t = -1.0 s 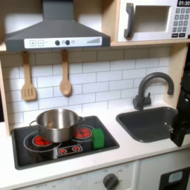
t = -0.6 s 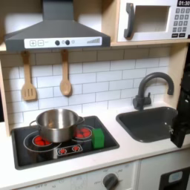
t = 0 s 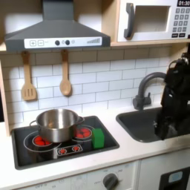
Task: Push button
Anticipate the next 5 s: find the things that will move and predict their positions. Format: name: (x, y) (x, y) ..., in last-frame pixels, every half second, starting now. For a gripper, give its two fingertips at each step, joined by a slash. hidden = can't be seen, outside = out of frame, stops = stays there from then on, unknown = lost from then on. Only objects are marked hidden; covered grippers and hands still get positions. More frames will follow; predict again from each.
gripper: (161, 136)/(177, 131) (147, 126)/(163, 121) (137, 114)/(152, 110) (126, 101)/(135, 98) (120, 91)/(120, 91) (107, 85)/(107, 85) (98, 76)/(98, 76) (89, 69)/(89, 69) (81, 62)/(81, 62) (77, 56)/(77, 56) (72, 51)/(72, 51)

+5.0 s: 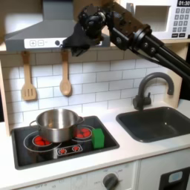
gripper: (72, 51)/(72, 51) (69, 49)/(69, 49) (67, 46)/(67, 46) (67, 44)/(67, 44) (70, 44)/(70, 44) (70, 44)/(70, 44) (69, 45)/(69, 45) (68, 44)/(68, 44) (69, 43)/(69, 43) (68, 42)/(68, 42) (67, 42)/(67, 42)

